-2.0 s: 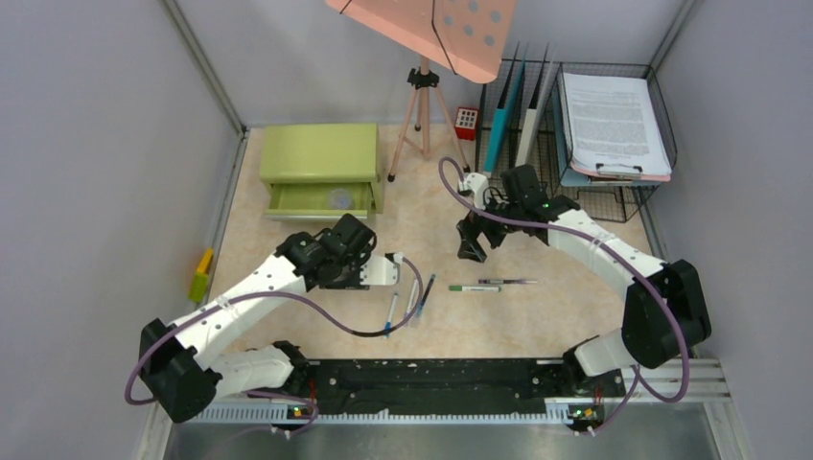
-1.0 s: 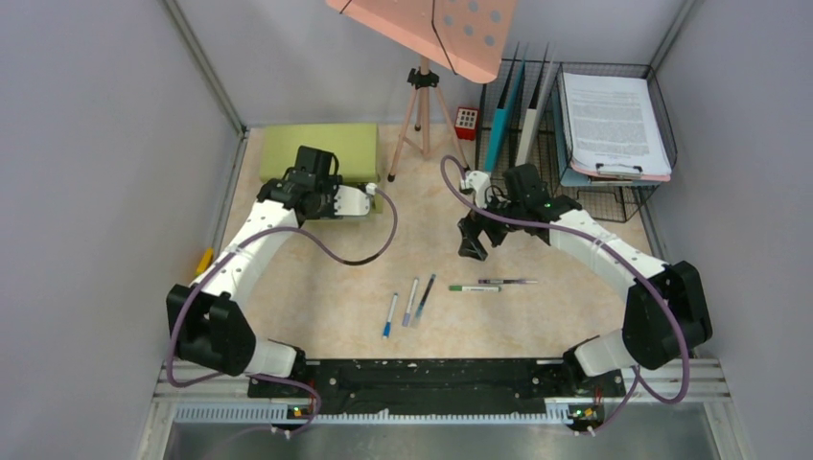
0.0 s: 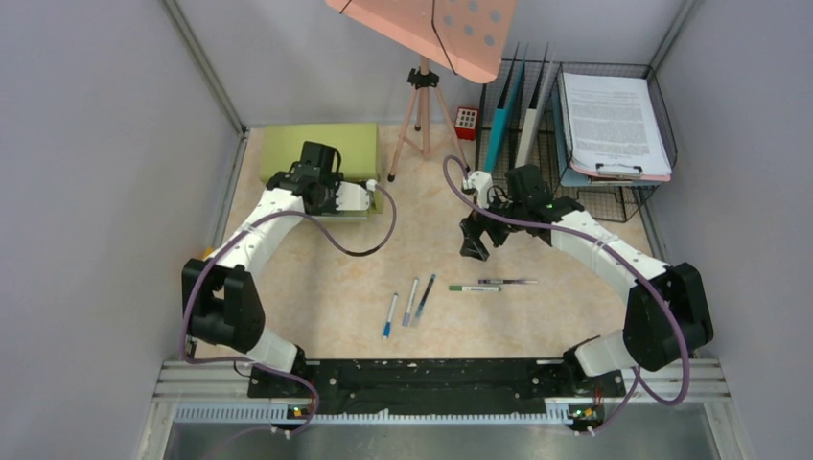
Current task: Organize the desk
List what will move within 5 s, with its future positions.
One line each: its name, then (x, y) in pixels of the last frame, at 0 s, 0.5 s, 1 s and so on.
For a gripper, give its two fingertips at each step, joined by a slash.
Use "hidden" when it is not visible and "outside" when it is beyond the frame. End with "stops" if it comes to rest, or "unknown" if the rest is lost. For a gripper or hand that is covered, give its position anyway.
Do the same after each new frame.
green upper drawer: (320, 200) (320, 200) (320, 200) (320, 200) (320, 200) (320, 200) (320, 200) (321, 196) (321, 190) (322, 183) (323, 180)
robot's left gripper: (307, 186)/(307, 204) (305, 187)/(306, 204) (304, 186)/(305, 203) (304, 184)/(305, 204) (303, 182)/(304, 206) (299, 169)/(306, 195) (322, 236)/(333, 255) (317, 245)/(333, 257) (307, 226)/(327, 233) (307, 199)/(329, 204) (308, 192)/(331, 196)
robot's right gripper: (462, 251)/(478, 227) (462, 251)/(478, 227) (462, 251)/(479, 227) (462, 251)/(479, 227) (462, 250)/(479, 225) (462, 249)/(479, 225) (462, 249)/(478, 225) (448, 231)/(464, 208) (435, 226)/(450, 204) stops

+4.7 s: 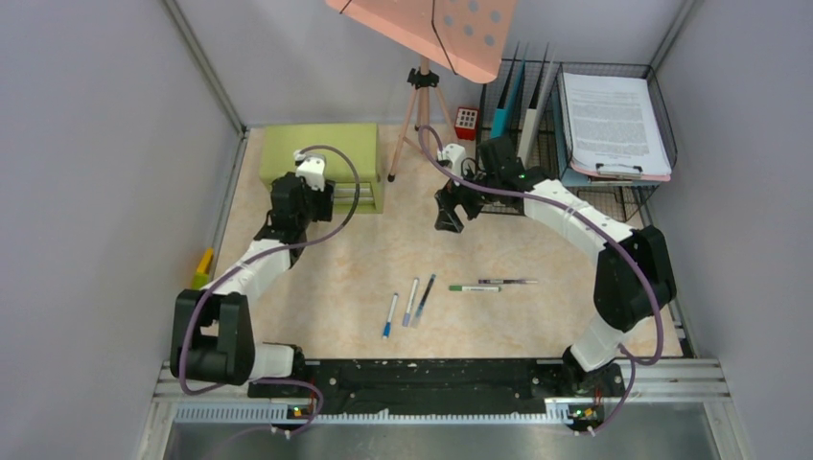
robot's left gripper: (308, 194)/(330, 199) (309, 190)/(333, 193) (310, 193)/(335, 195) (305, 203)/(334, 219) (324, 200)/(335, 228) (335, 213)/(339, 236) (330, 204)/(335, 224) (325, 199)/(330, 218) (331, 200)/(336, 216) (332, 191)/(337, 203) (333, 192)/(334, 196)
robot's right gripper: (435, 226)/(450, 204) (436, 229)/(451, 207) (436, 230)/(452, 208) (440, 241)/(456, 219) (443, 242)/(458, 219) (447, 240)/(462, 216) (422, 213)/(436, 192) (383, 178)/(400, 161) (377, 183)/(394, 167) (374, 187)/(390, 171) (374, 190)/(389, 174)

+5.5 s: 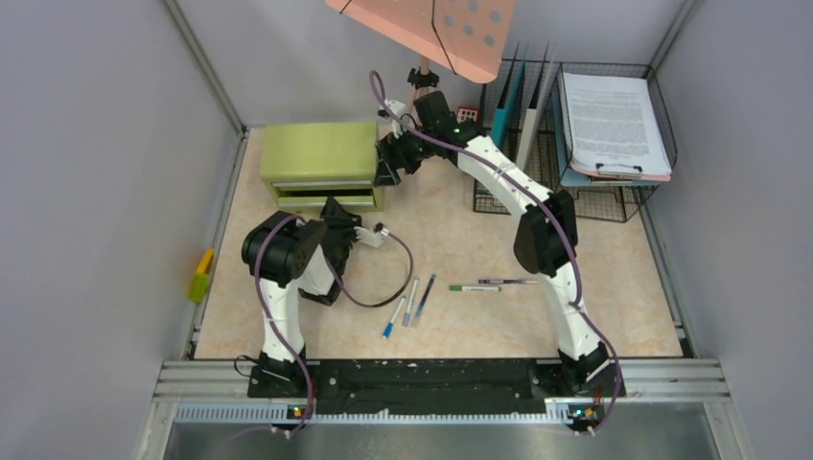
purple pen: (507, 281) (507, 281) (507, 281) (507, 281) (507, 281) (507, 281) (507, 281) (507, 281) (504, 275) (489, 236) hidden
white marker with blue cap: (394, 318) (395, 321) (394, 328) stops
robot's left gripper: (332, 199)/(334, 203) (332, 213)/(333, 217) (332, 221)/(333, 225) (326, 225)/(330, 240) (315, 204)/(334, 226) (316, 220)/(342, 241) (319, 219)/(347, 235) (321, 220)/(349, 235) (318, 208)/(347, 220) (289, 206)/(318, 204) (258, 208)/(286, 198)
robot's right gripper: (372, 186)/(388, 170) (369, 183)/(384, 168) (372, 190)/(388, 176) (382, 192)/(399, 176) (401, 209)/(418, 190) (462, 264)/(477, 238) (502, 294)/(514, 264) (515, 290)/(522, 261) (520, 284)/(521, 278) (489, 231)/(489, 230) (404, 197)/(404, 196)

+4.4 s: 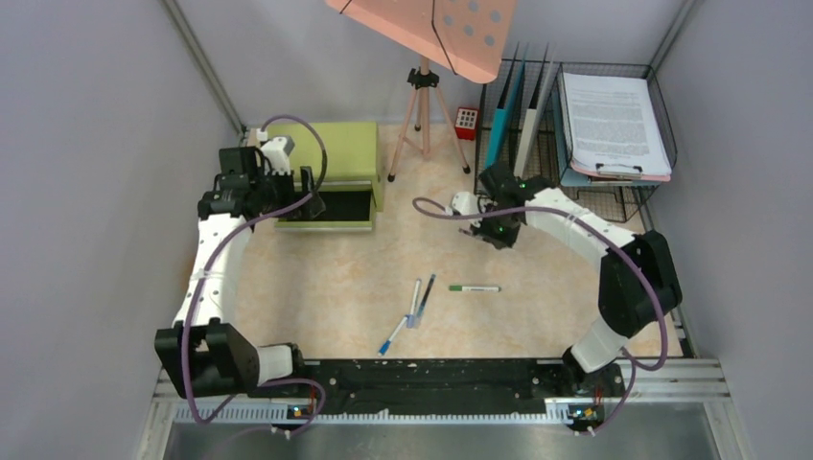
purple pen: (489, 236) hidden hidden hidden hidden hidden (339, 217) stops
robot's left gripper: (295, 205)/(324, 206) (262, 208)/(290, 199) (243, 209)/(272, 197) (242, 217)/(271, 205) (234, 218)/(264, 205) (231, 216)/(263, 206) (256, 203)/(292, 206) (360, 224)/(383, 250) (424, 256)/(435, 286) (463, 271)/(466, 298) (467, 280)/(468, 292)
robot's right gripper: (499, 246)/(499, 245) (415, 199)/(416, 198) (368, 210)/(368, 209) (352, 203)/(353, 202) (343, 209)/(345, 202) (341, 213)/(345, 197) (362, 192)/(376, 162) (463, 230)/(479, 207) (499, 247)/(519, 229) (505, 246)/(525, 231) (508, 245)/(528, 231)

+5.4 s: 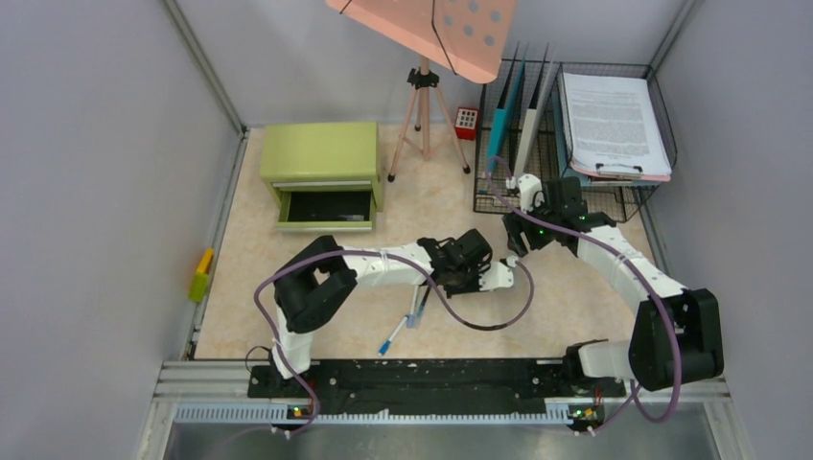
robot's left gripper: (463, 288)/(463, 288) (452, 275)/(452, 275) (409, 253)/(409, 253) (336, 221)/(336, 221) (328, 215)/(329, 215) (325, 196)/(329, 212) (355, 213)/(365, 236) (385, 260)/(396, 284) (395, 287)/(403, 305) (396, 315)/(399, 339) (393, 311)/(396, 335)

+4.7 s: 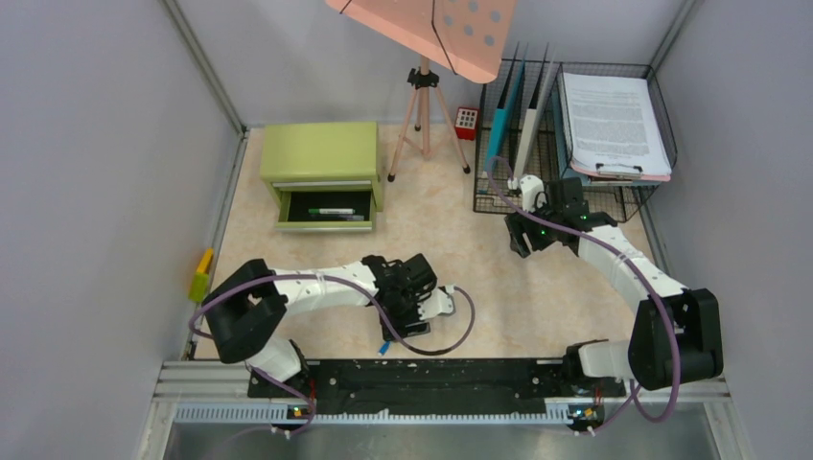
white marker with blue cap: (394, 334) (389, 329) (375, 320) (358, 310) (352, 302) hidden hidden hidden hidden hidden hidden
robot's left gripper: (394, 317)/(397, 341) (390, 308)/(393, 329) (382, 308)/(385, 323) (373, 306)/(374, 309) (369, 304)/(369, 304) (359, 264)/(359, 264) (334, 208)/(334, 208) (333, 199)/(333, 199) (330, 197)/(331, 206) (333, 185)/(340, 205) (396, 241)/(408, 262)

